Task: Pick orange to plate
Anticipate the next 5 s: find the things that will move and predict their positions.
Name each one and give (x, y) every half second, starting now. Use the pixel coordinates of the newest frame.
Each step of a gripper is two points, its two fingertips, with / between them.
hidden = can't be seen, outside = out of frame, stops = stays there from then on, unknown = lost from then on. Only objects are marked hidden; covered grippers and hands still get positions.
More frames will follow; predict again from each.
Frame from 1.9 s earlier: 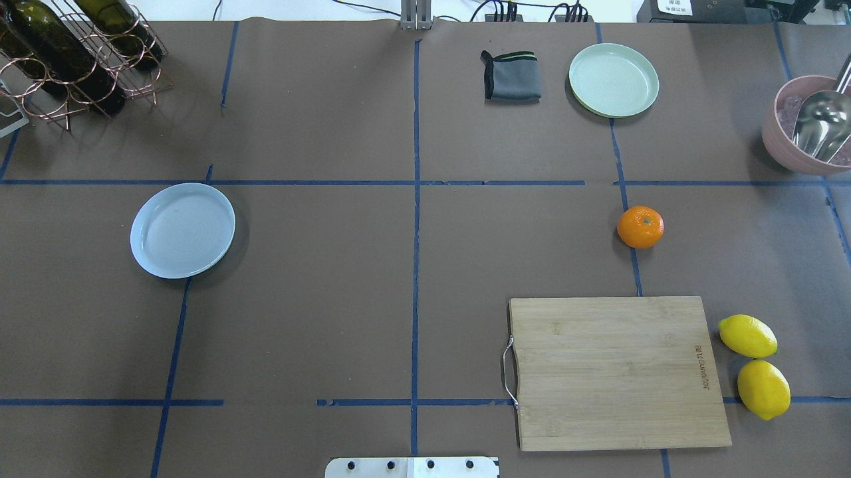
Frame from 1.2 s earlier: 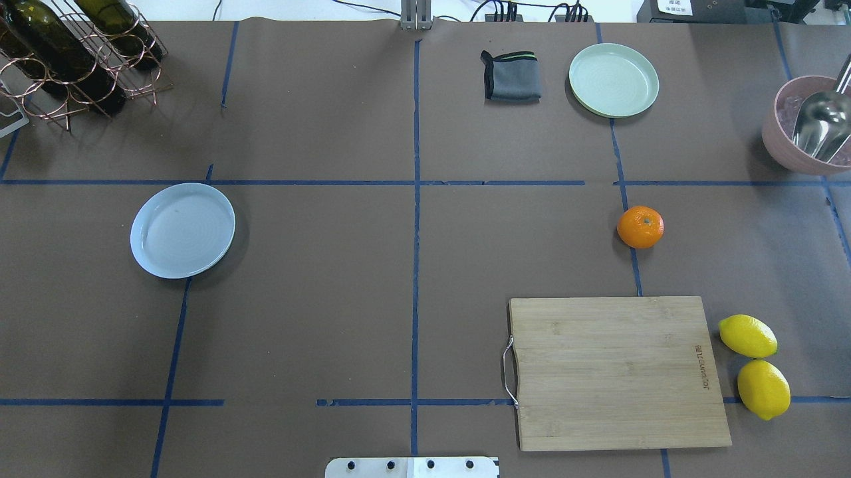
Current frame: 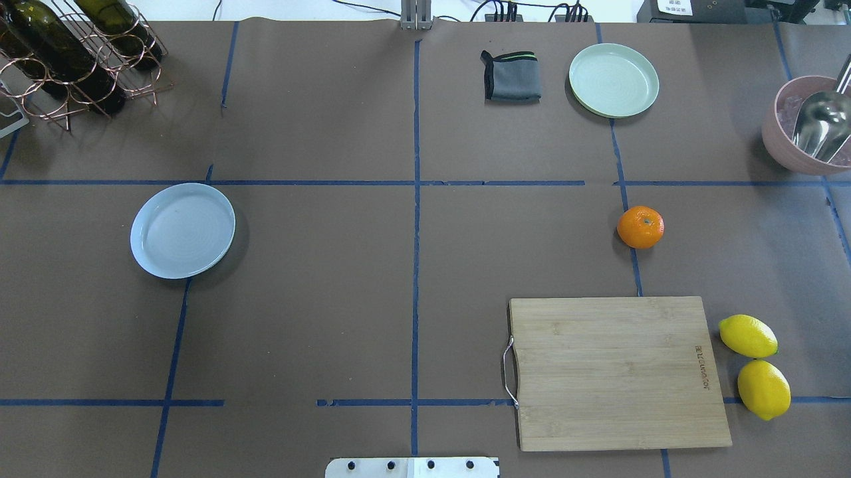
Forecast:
light blue plate: (183, 230) (183, 230) (183, 230) (186, 231) (224, 218) (275, 200) (375, 204) (408, 223) (416, 230) stops
robot's left gripper: outside (67, 183)/(96, 186) (126, 227)/(151, 227) (137, 234)/(153, 233) (149, 231)/(150, 231) (206, 203)/(207, 203) (333, 204)/(334, 204) (364, 222)/(365, 222) (369, 227)/(370, 227) (350, 222)/(377, 222) (228, 151)/(275, 167)

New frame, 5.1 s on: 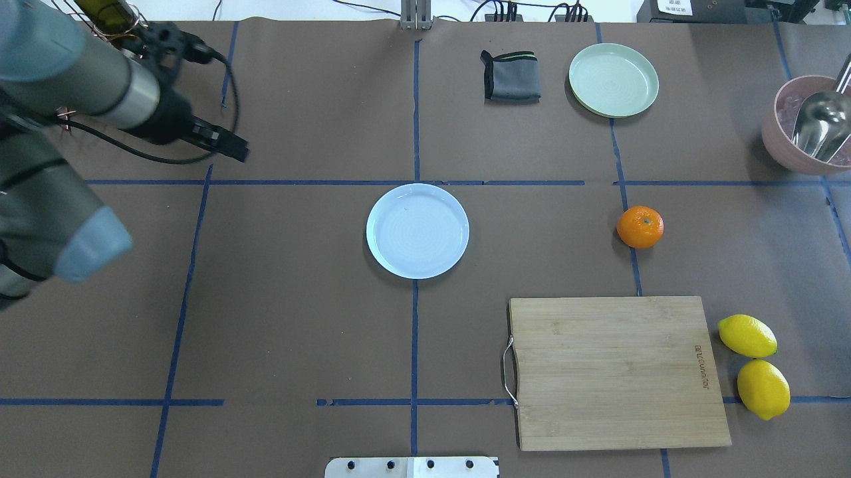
orange: (640, 227) (640, 227) (640, 227) (640, 227) (640, 227) (640, 227) (640, 227) (640, 227) (640, 227) (625, 221) (554, 198)
robot's left gripper: (199, 140)/(245, 157) outside/(27, 124) outside outside outside outside stops
robot's right gripper: outside outside (848, 153)/outside (753, 169)/(801, 156) (656, 199)/(704, 187) (629, 216)/(673, 205) (622, 224)/(666, 213) (620, 231)/(664, 220) (618, 237)/(661, 224) (605, 228)/(642, 217) (530, 200)/(570, 195)

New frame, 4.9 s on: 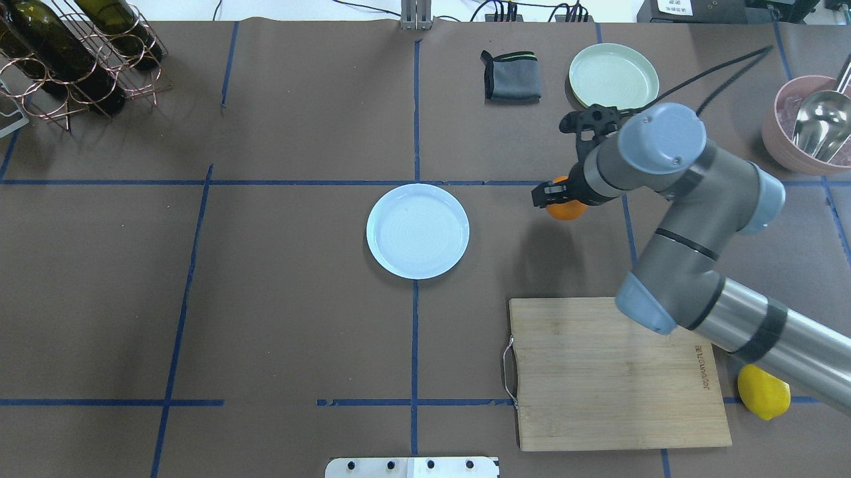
orange: (566, 198) (470, 203) (428, 211) (420, 227) stops
robot's right gripper: (544, 203)/(584, 197) (435, 195)/(476, 196) (405, 217)/(445, 219) (402, 229)/(442, 230) (398, 208)/(446, 210) (497, 147)/(547, 142) (702, 111)/(747, 91) outside outside outside outside

